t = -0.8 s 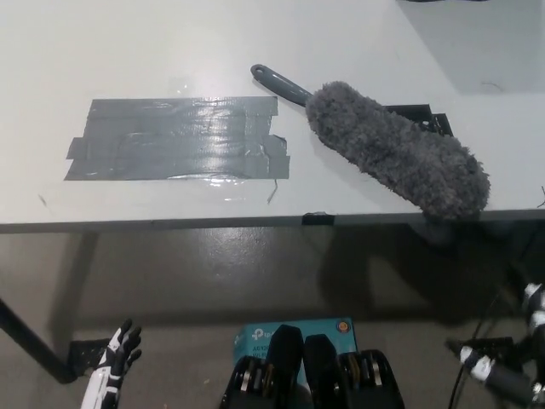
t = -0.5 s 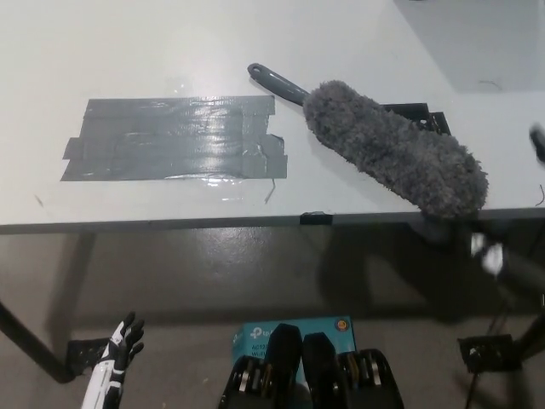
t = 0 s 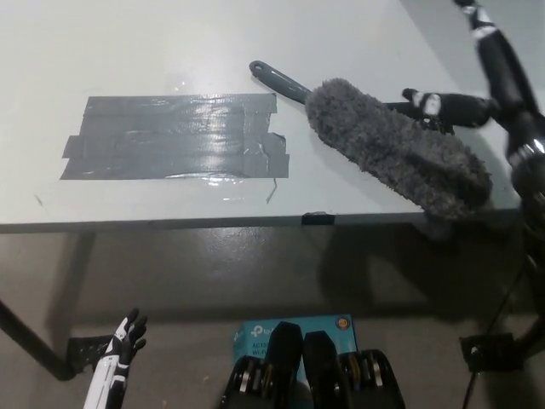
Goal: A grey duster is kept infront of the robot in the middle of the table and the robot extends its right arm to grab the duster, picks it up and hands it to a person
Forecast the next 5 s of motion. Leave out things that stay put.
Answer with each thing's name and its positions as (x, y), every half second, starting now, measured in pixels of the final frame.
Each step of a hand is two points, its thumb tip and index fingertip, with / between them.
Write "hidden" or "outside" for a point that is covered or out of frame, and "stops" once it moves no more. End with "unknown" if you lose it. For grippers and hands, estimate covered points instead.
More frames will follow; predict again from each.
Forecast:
grey fluffy duster: (385, 143) (385, 143) (386, 142) (390, 139) (396, 136) (401, 142) (397, 154) (379, 186) (368, 220) (356, 216) (345, 197)
left robot hand: (128, 340)/(136, 309) (131, 338)/(139, 306) (132, 335)/(138, 300) stops
right robot hand: (404, 93)/(456, 0) (375, 147)/(388, 70) (375, 167)/(391, 101) (379, 170)/(399, 115) (388, 156)/(412, 115) (393, 156)/(418, 130) (386, 166)/(413, 153) (370, 196)/(396, 187) (359, 226)/(384, 220) (348, 213)/(366, 207) (337, 191)/(350, 184)

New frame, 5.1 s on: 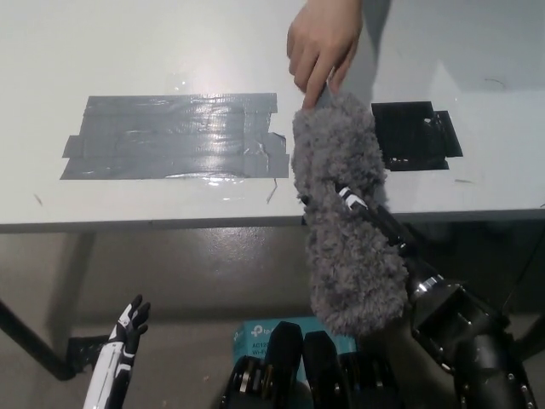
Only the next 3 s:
grey fluffy duster: (342, 193) (342, 84) hidden hidden hidden hidden hidden
left robot hand: (134, 332)/(140, 296) (131, 325)/(138, 288) (130, 324)/(137, 286) (133, 333)/(139, 296) (135, 344)/(141, 308) (134, 352)/(141, 316) (135, 354)/(142, 318)
right robot hand: (336, 186)/(347, 179) (338, 160)/(322, 145) (393, 187)/(330, 132) (421, 258)/(404, 208) (420, 335)/(451, 301) (418, 361)/(456, 316) (416, 365)/(463, 312)

